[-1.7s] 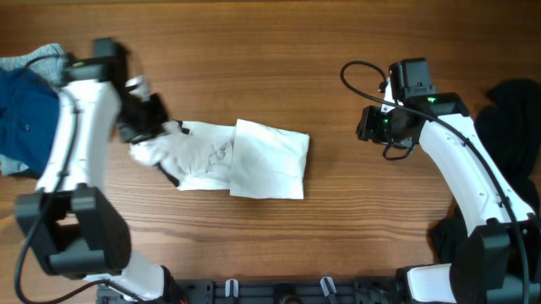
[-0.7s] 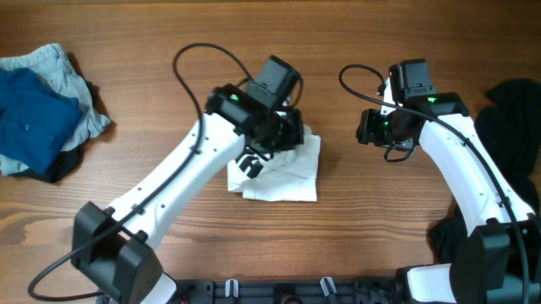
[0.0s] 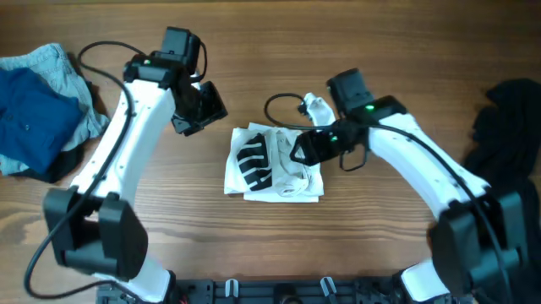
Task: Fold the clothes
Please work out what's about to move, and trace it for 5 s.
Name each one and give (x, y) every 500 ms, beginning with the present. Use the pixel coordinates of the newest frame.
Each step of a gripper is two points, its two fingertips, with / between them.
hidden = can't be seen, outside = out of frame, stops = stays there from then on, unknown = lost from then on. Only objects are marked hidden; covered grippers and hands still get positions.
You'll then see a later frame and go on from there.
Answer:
white T-shirt with black lettering: (274, 163) (275, 163) (277, 163) (279, 163) (281, 164) (283, 164) (291, 164) (291, 169) (285, 178) (292, 171) (282, 161)
robot's left gripper: (203, 125)/(223, 115) (226, 155)/(245, 150) (218, 148)/(241, 141) (216, 152)/(239, 146) (216, 153)/(239, 147) (216, 153)/(239, 147) (217, 150)/(240, 143) (239, 102)/(265, 101) (227, 171)/(249, 171) (236, 114)/(269, 108) (291, 154)/(304, 157)
robot's right gripper: (293, 157)/(310, 150) (332, 148)/(349, 152) (295, 182)/(311, 175) (343, 200)/(350, 201) (307, 133)/(319, 132) (291, 147)/(291, 147) (336, 153)/(338, 154) (336, 158)/(342, 159) (321, 191)/(327, 192) (331, 144)/(344, 146) (336, 138)/(357, 141)

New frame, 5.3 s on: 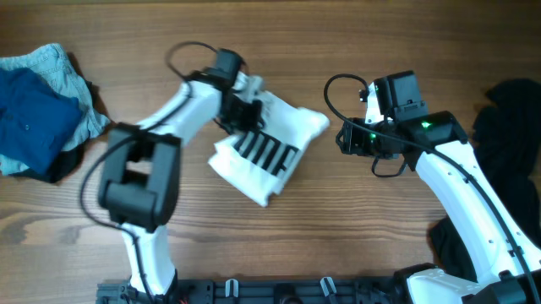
white T-shirt with black lettering: (267, 145) (53, 74) (30, 102) (22, 111) stops
robot's left gripper: (263, 127)/(264, 127) (38, 63)/(39, 62) outside (34, 91)/(62, 63) (149, 127)/(187, 113) (135, 163)/(185, 164) (134, 169)/(185, 170) stops
robot's right gripper: (338, 139)/(359, 142) (342, 140)/(363, 143) (342, 139)/(363, 142) (327, 99)/(366, 104) (350, 118)/(388, 130) (391, 161)/(433, 174) (397, 162)/(439, 176) (400, 161)/(446, 166) (365, 163)/(410, 151) stops

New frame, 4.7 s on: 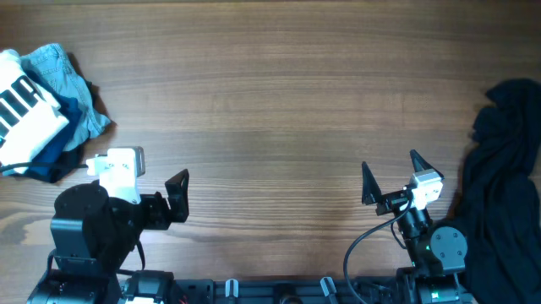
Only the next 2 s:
robot's left gripper: (134, 170)/(184, 171) (131, 165)/(179, 164) (143, 160)/(187, 161) stops

